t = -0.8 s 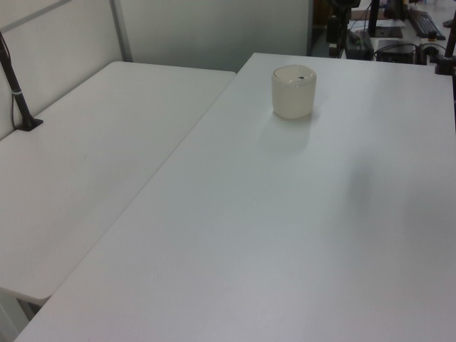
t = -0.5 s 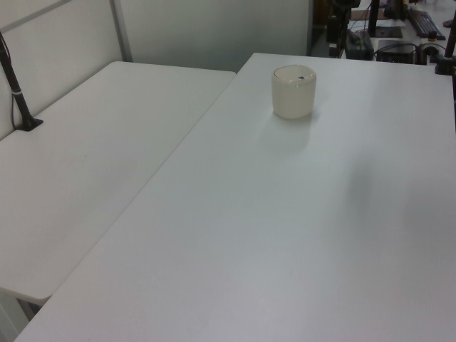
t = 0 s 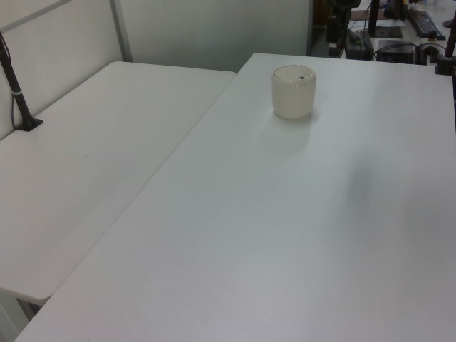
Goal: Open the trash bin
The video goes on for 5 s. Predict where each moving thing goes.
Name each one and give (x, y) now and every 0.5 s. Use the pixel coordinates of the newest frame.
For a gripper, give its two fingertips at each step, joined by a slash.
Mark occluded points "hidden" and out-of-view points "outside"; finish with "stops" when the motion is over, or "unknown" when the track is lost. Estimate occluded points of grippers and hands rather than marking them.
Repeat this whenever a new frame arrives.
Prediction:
cream trash bin lid: (294, 73) (294, 73) (294, 73) (294, 73) (294, 73) (294, 74) (294, 74) (294, 72) (290, 63) (287, 53) (287, 53)
gripper: (342, 40)/(334, 55) (341, 45)/(335, 57) (337, 54)/(337, 56) (323, 53)/(322, 55) (305, 60)/(304, 62) (299, 74)/(297, 75) (300, 78)/(298, 79) (300, 78)/(298, 79) (299, 61)/(297, 62) (306, 55)/(304, 56) (325, 62)/(322, 66)

